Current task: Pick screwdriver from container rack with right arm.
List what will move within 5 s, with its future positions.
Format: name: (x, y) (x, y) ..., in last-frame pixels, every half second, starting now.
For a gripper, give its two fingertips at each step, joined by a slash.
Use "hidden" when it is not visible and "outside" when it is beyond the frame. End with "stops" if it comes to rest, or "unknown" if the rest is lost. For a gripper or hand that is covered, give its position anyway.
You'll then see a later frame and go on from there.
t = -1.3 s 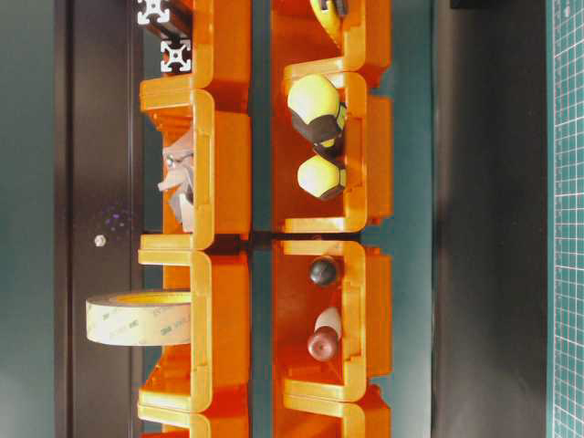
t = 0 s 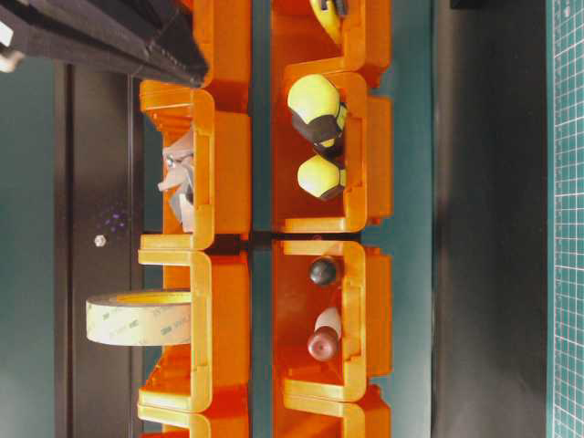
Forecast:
large yellow and black screwdriver: (318, 115) (318, 115) (318, 115) (318, 115) (318, 115) (296, 115) (263, 112) (165, 84) (121, 65) (310, 87) (468, 173)
black robot gripper: (198, 84)/(206, 68) (168, 52)/(202, 34) (220, 38)/(316, 12) (251, 99)/(352, 87) (277, 117)/(359, 110) (268, 114)/(329, 110) (240, 107)/(284, 106) outside outside outside (454, 199)/(537, 157)

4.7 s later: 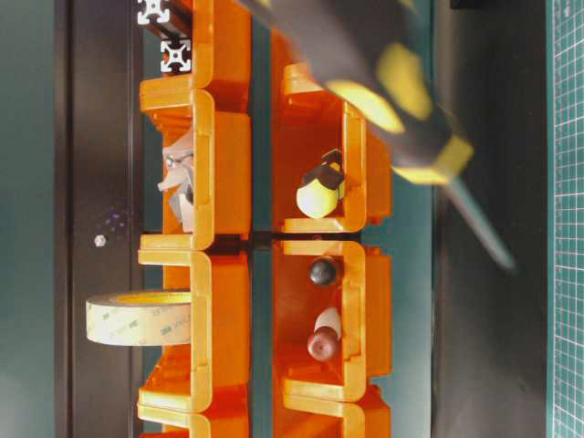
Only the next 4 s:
large yellow and black screwdriver: (388, 96) (521, 223) (552, 187) hidden hidden hidden hidden hidden hidden
black robot gripper: outside (455, 198)/(537, 156) (507, 171)/(577, 114) (461, 120)/(559, 65) (415, 70)/(542, 16) outside outside outside outside

